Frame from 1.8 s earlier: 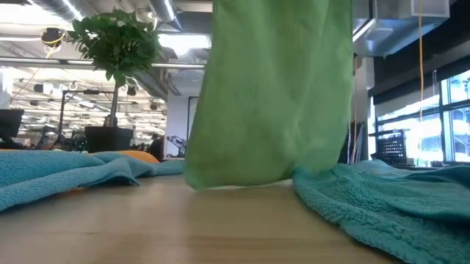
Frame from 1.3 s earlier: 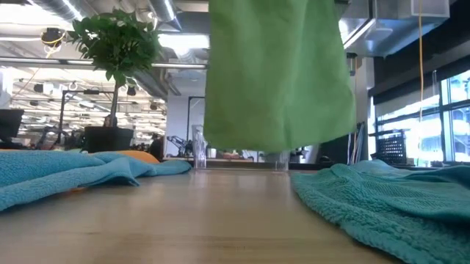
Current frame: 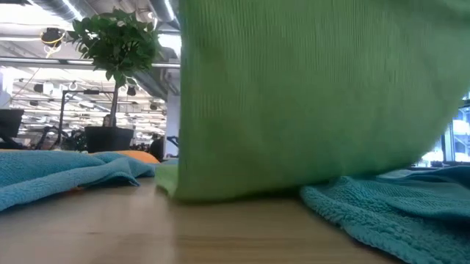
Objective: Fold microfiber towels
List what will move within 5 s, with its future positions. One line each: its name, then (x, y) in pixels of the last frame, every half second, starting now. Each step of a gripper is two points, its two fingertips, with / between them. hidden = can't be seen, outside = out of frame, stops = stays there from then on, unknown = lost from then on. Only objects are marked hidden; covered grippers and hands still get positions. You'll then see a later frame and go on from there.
green microfiber towel: (308, 95) (275, 82) (266, 77) (260, 81) (296, 91) (322, 111) (314, 136) (299, 145) (292, 152) (286, 160) (280, 168)
robot's left gripper: outside outside outside outside outside (198, 41)/(198, 41) (193, 107)/(193, 107) (188, 123)/(188, 123) (182, 116)/(182, 116) (180, 118)/(180, 118) (166, 141)/(166, 141)
robot's right gripper: outside outside outside outside (358, 30)/(358, 30) (464, 63)/(463, 64) (362, 96)/(362, 96) (348, 116)/(348, 116) (338, 118)/(338, 118) (329, 136)/(329, 136) (329, 147)/(328, 146)

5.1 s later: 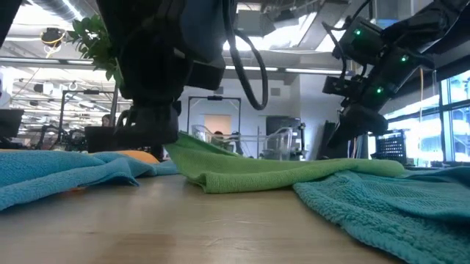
green microfiber towel: (279, 170) (281, 170) (281, 170) (279, 168) (279, 155) (278, 164) (277, 173) stops
robot's left gripper: (168, 140)/(168, 140) (174, 139)/(174, 139) (176, 140)/(176, 140) (175, 140)/(175, 140) (177, 134)/(177, 134) (181, 134)/(181, 134) (177, 139)/(178, 146) (171, 117)/(171, 126) (212, 118)/(214, 126) (237, 145)/(239, 152) (224, 175)/(224, 185)
robot's right gripper: (328, 147)/(328, 147) (321, 152)/(319, 149) (315, 174)/(310, 166) (314, 167)/(314, 167) (337, 124)/(337, 123) (340, 127)/(340, 127) (337, 152)/(336, 150) (348, 154)/(344, 154) (398, 158)/(387, 159) (406, 167)/(376, 163) (388, 172)/(374, 168)

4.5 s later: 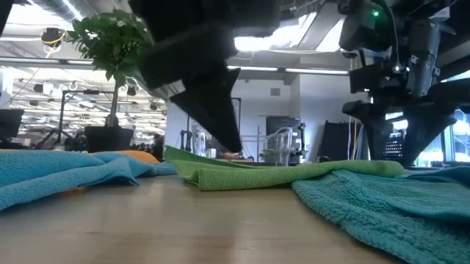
green microfiber towel: (276, 173) (276, 173) (272, 164) (267, 154) (263, 144) (255, 139) (250, 144) (252, 152) (253, 154) (253, 154) (240, 146)
robot's left gripper: (237, 145)/(239, 152) (224, 175)/(224, 185) (225, 184)/(227, 192) (203, 170)/(203, 171) (177, 103)/(177, 103) (167, 91)/(167, 91) (168, 92)/(168, 92) (234, 93)/(234, 93) (234, 96)/(234, 96) (236, 99)/(236, 99) (184, 99)/(184, 99)
robot's right gripper: (406, 167)/(376, 163) (388, 172)/(374, 168) (386, 172)/(381, 170) (384, 170)/(382, 170) (370, 128)/(368, 129) (381, 130)/(372, 131) (383, 129)/(361, 130) (342, 38)/(307, 55) (261, 92)/(250, 90) (247, 97)/(241, 100) (288, 165)/(277, 158)

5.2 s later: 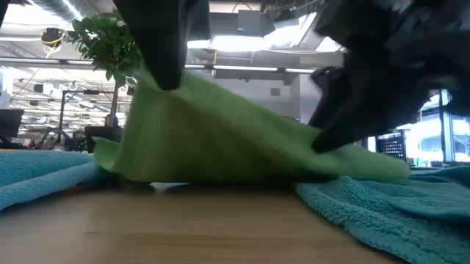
green microfiber towel: (231, 141) (203, 131) (204, 137) (204, 150) (197, 151) (189, 153) (184, 152) (184, 152) (184, 153) (196, 152) (246, 149)
teal microfiber towel: (401, 210) (392, 210) (350, 207) (323, 196) (320, 196) (316, 195) (310, 193) (310, 193) (313, 193) (347, 194) (432, 194)
robot's left gripper: (173, 91)/(173, 90) (201, 44)/(201, 43) (209, 74)/(209, 74) (232, 97)/(232, 97) (231, 97)/(232, 97) (235, 99)/(235, 99) (232, 100)/(232, 100) (227, 97)/(227, 97) (233, 98)/(234, 98) (233, 98)/(233, 98) (220, 101)/(220, 101)
robot's right gripper: (318, 149)/(305, 143) (294, 169)/(288, 165) (272, 177)/(267, 172) (248, 180)/(244, 174) (236, 175)/(234, 170) (213, 180)/(212, 173) (212, 160)/(210, 154) (320, 134)/(314, 135) (328, 175)/(320, 174) (389, 200)/(380, 199) outside

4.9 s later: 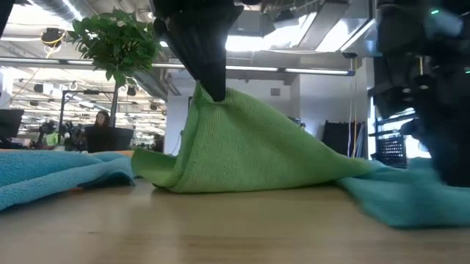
green microfiber towel: (241, 149) (268, 152) (278, 167) (288, 182) (292, 183) (294, 184) (282, 183) (255, 180) (247, 177) (250, 173) (251, 175)
teal microfiber towel: (426, 197) (457, 183) (459, 179) (461, 176) (463, 176) (464, 176) (459, 176) (448, 175) stops
robot's left gripper: (220, 101)/(221, 101) (219, 101)/(219, 101) (226, 89)/(227, 89) (251, 172)/(251, 172) (270, 176)/(271, 176) (274, 173)/(274, 173) (277, 172)/(277, 172) (293, 163)/(293, 164) (310, 157)/(314, 158) (315, 130)/(320, 131) (303, 94)/(308, 91)
robot's right gripper: outside/(463, 193) outside outside outside/(450, 84) (404, 138)/(386, 137) (364, 155)/(353, 156) (362, 190)/(349, 187) (316, 192)/(308, 190) (284, 184)/(279, 182) (296, 143)/(289, 142) (376, 121)/(348, 121)

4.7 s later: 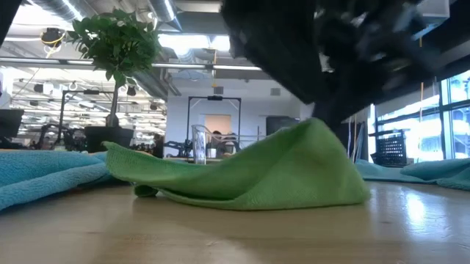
green microfiber towel: (253, 172) (249, 177) (245, 183) (244, 188) (250, 190) (251, 191) (255, 188) (266, 180) (266, 176) (264, 170) (281, 152)
robot's left gripper: (316, 100)/(321, 99) (248, 108)/(249, 107) (201, 115)/(201, 116) (198, 110)/(198, 110) (211, 99)/(211, 99) (216, 95)/(217, 95) (217, 95)/(217, 95) (215, 88)/(215, 88) (217, 84)/(218, 84) (223, 81)/(228, 80) (215, 83)/(218, 85)
robot's right gripper: (329, 126)/(315, 127) (397, 139)/(357, 134) (427, 220)/(331, 182) (400, 231)/(352, 209) (388, 227)/(378, 223) (400, 231)/(394, 229) (403, 232)/(399, 230) (421, 147)/(416, 146) (368, 141)/(365, 140) (348, 127)/(346, 127) (327, 116)/(327, 115)

